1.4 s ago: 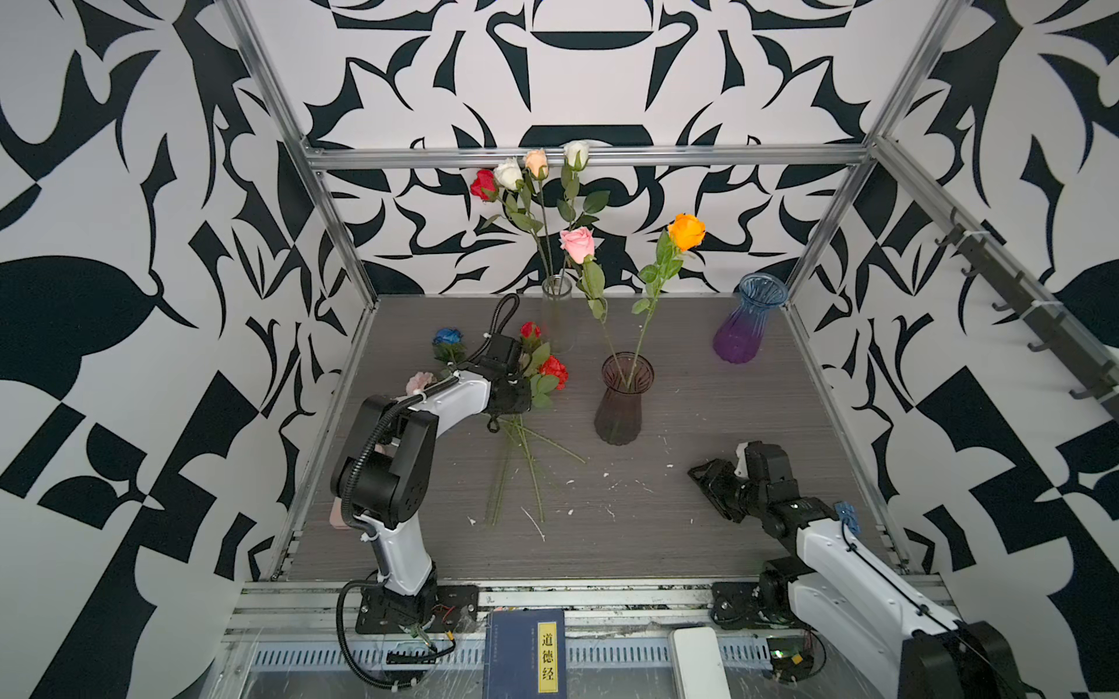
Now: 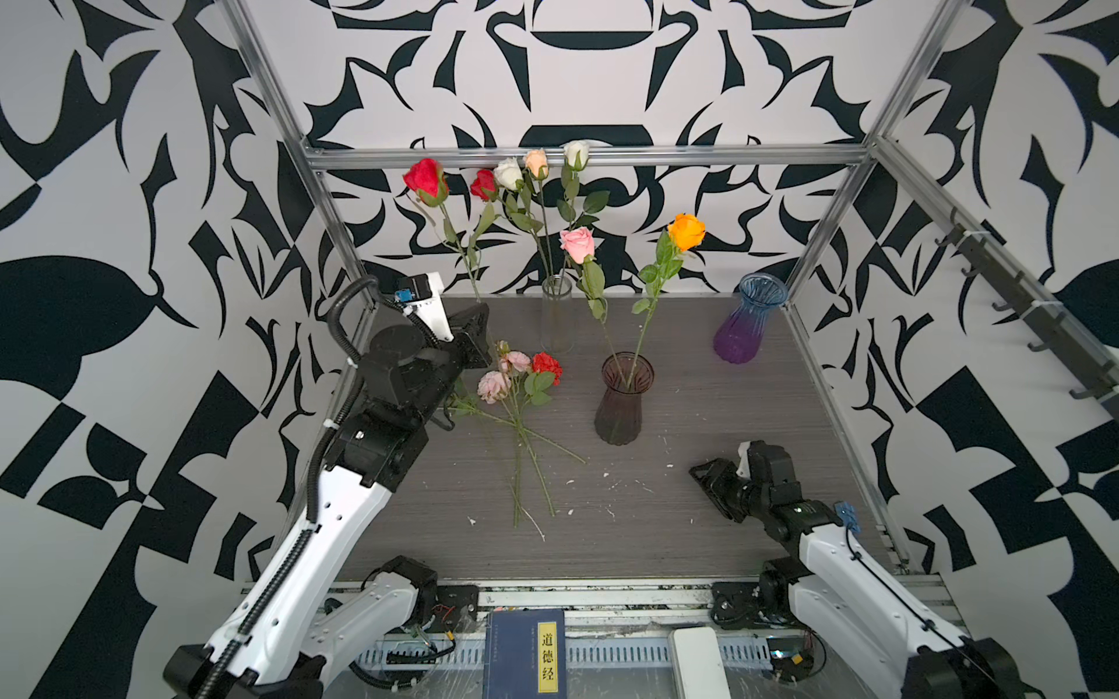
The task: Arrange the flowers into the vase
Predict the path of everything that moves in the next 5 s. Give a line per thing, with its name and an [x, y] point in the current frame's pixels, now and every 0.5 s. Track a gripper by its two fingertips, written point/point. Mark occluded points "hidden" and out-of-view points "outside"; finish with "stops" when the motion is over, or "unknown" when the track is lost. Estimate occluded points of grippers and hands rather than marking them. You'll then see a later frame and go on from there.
deep red rose: [460, 259] [552, 249] [645, 240] [684, 233] [678, 252] [668, 285] [664, 316] stops
left gripper: [483, 306]/[488, 313] [555, 303]/[561, 309] [628, 300]/[635, 306] [658, 296]/[665, 301] [654, 309]/[661, 315] [647, 327]/[654, 332] [642, 316]/[666, 327] [572, 340]/[592, 339] [513, 373]/[532, 379] [471, 406]/[489, 426] [463, 407]/[484, 422]

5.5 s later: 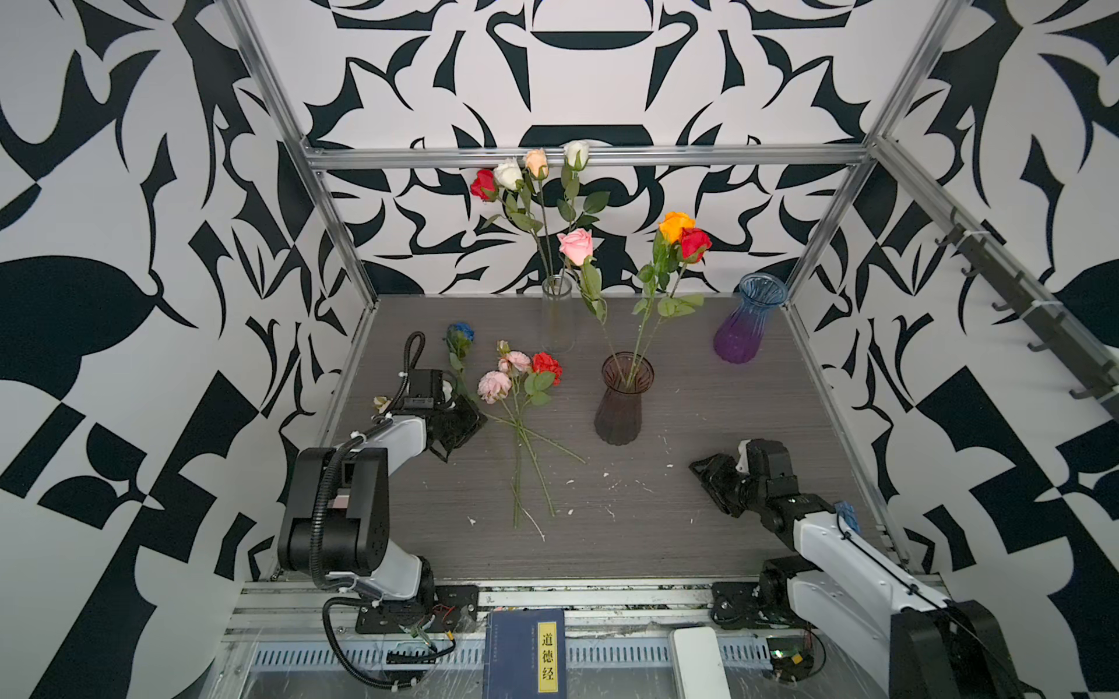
blue rose: [460, 374] [460, 377] [460, 377] [441, 347] [482, 274] [603, 177] [642, 189] [642, 210] [638, 250] [632, 284] [633, 301]
left gripper: [463, 407]/[486, 421] [472, 414]/[488, 421] [477, 416]/[488, 421] [457, 369]/[464, 375] [498, 315]/[504, 320] [605, 262]/[610, 267] [621, 271]/[626, 276] [624, 281]/[629, 287] [621, 311]/[626, 316] [620, 322]/[626, 327] [601, 330]/[612, 334]

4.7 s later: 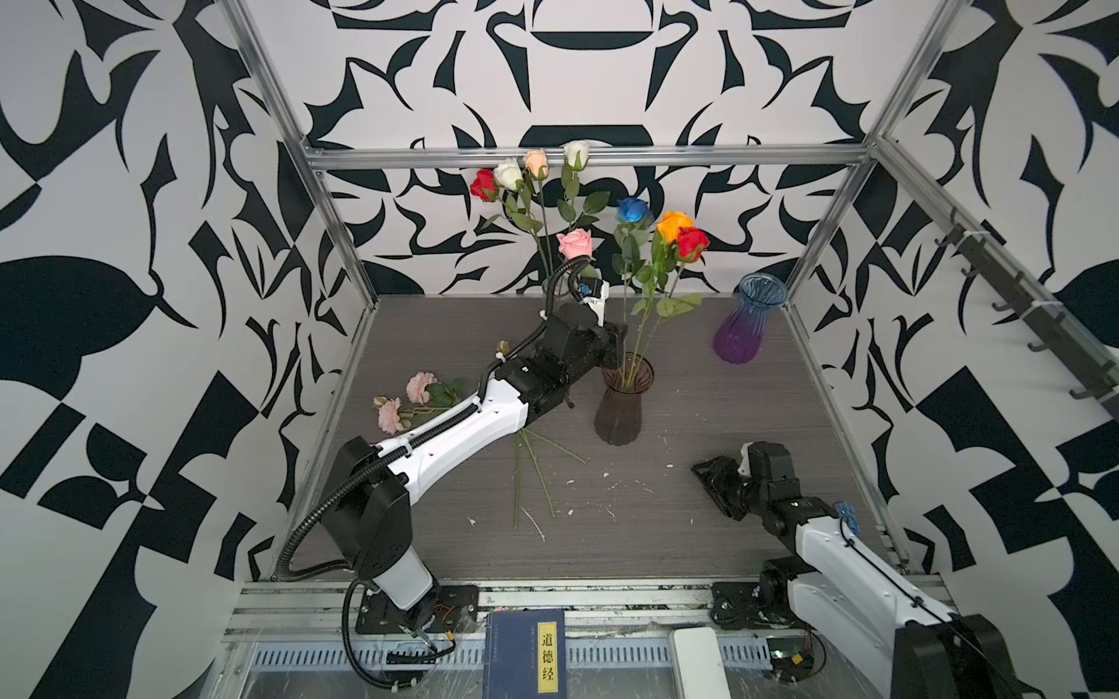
single pink rose: [596, 313] [596, 313] [596, 313] [600, 311] [606, 308] [621, 305] stops
left gripper: [621, 325]/[628, 330] [588, 333]/[601, 337] [562, 344]/[575, 347] [576, 337]/[585, 341] [597, 324]/[605, 329] [612, 311]/[619, 316] [597, 323]/[604, 330] [575, 353]/[584, 362] [564, 373]/[576, 383] [528, 394]/[541, 400] [489, 423]/[502, 425]
right gripper: [692, 468]/[701, 465] [692, 468]/[701, 465] [692, 468]/[701, 465] [693, 468]/[702, 464] [694, 467]/[703, 463] [694, 467]/[703, 463] [694, 467]/[703, 463] [694, 468]/[703, 464] [677, 444]/[691, 437] [648, 412]/[667, 400] [625, 388]/[646, 372]

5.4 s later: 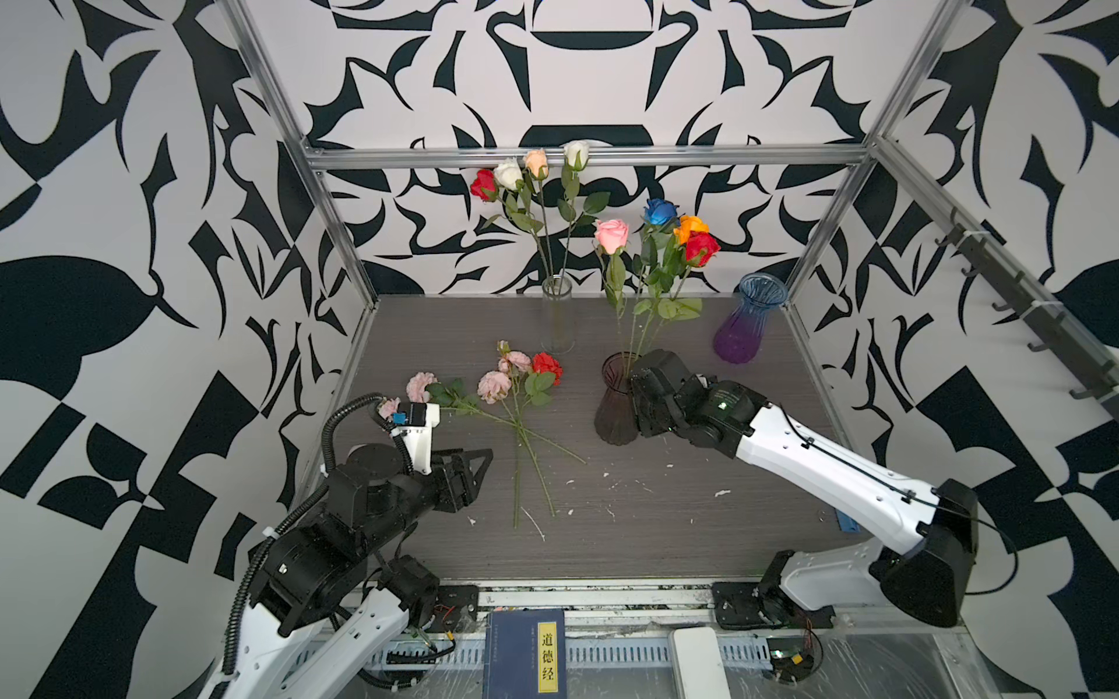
deep red rose: [666, 320] [666, 320] [670, 320] [687, 317] [700, 292] [695, 260] [685, 245] [676, 245] stops
blue rose: [645, 302] [645, 302] [649, 301] [670, 296] [689, 279] [683, 250] [672, 237] [658, 235] stops
single pink rose: [617, 306] [618, 305] [621, 303] [631, 298] [659, 276] [656, 249] [645, 239] [634, 242] stops
yellow-orange rose: [659, 306] [660, 306] [664, 305] [682, 305] [701, 288] [695, 257] [684, 242] [671, 237] stops
brown glass vase: [622, 398] [622, 398] [622, 395] [627, 386] [640, 365] [641, 334] [638, 322] stops
right gripper: [624, 384]/[645, 367] [624, 375]/[642, 360] [626, 370]/[636, 360] [636, 364]/[645, 356] [655, 337]/[664, 328] [655, 301]/[663, 294] [650, 287]/[659, 280] [649, 290]/[658, 278] [686, 294]/[696, 278] [748, 298]/[757, 280] [781, 299]/[789, 282]

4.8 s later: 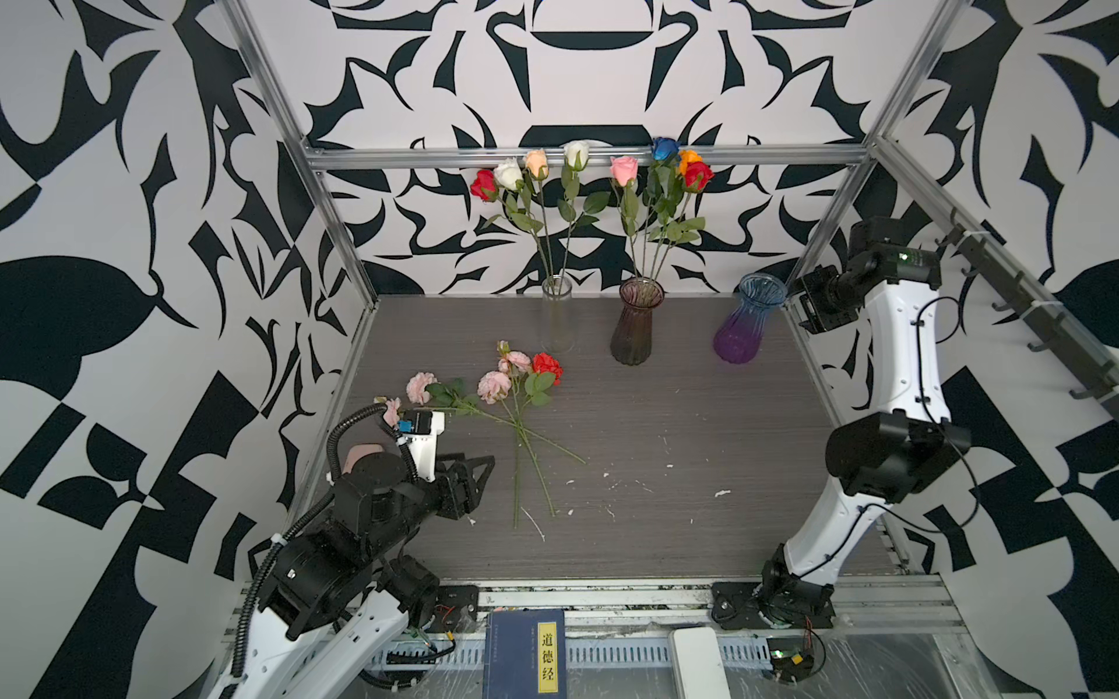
blue-purple glass vase: [748, 320] [747, 321] [742, 337] [735, 362] [677, 404] [637, 420] [615, 425] stops
left gripper: [483, 458]/[495, 460] [484, 458]/[496, 460] [484, 458]/[496, 460] [483, 458]/[495, 460] [480, 458]/[492, 460] [476, 461]/[489, 462] [479, 461]/[491, 465] [504, 451]/[516, 465] [511, 436]/[526, 452] [509, 432]/[525, 442] [515, 427]/[527, 431]
right gripper: [785, 301]/[794, 281] [775, 296]/[783, 284] [767, 309]/[774, 301] [761, 336]/[768, 328] [701, 383]/[708, 376] [656, 397]/[664, 389] [639, 411]/[650, 400] [676, 472]/[690, 463] [685, 487]/[699, 480] stops

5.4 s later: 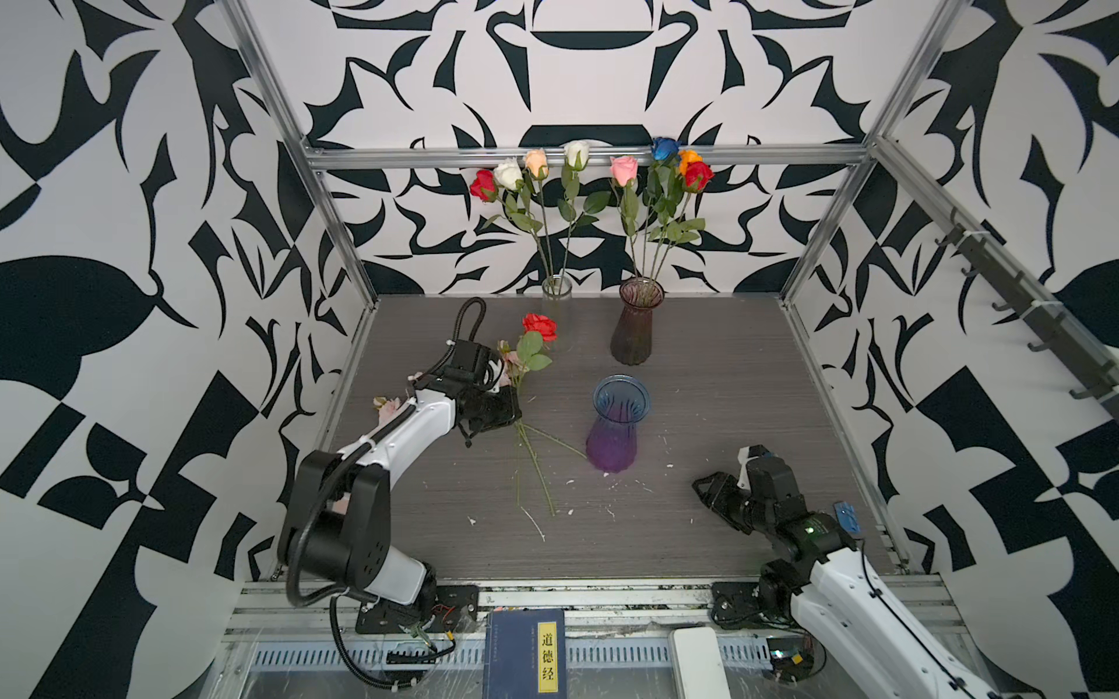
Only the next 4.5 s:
open scarlet rose: [528, 391] [549, 287] [624, 282] [656, 317] [651, 356] stops
pale pink flower spray: [460, 411] [460, 411] [460, 411] [460, 411] [460, 411] [460, 411] [460, 411] [460, 411] [460, 411] [454, 381]
left gripper: [514, 409]/[521, 414] [545, 325]/[551, 332] [610, 316]/[615, 323] [637, 329]/[646, 338] [615, 344]/[629, 354] [526, 356]/[542, 367] [504, 388]/[519, 399] [490, 396]/[502, 405] [477, 404]/[484, 411] [474, 377]/[481, 384]
right gripper: [692, 486]/[706, 477] [701, 473]/[716, 466] [694, 466]/[709, 464] [687, 464]/[703, 465] [684, 466]/[699, 467] [684, 466]/[700, 466] [690, 459]/[706, 461] stops

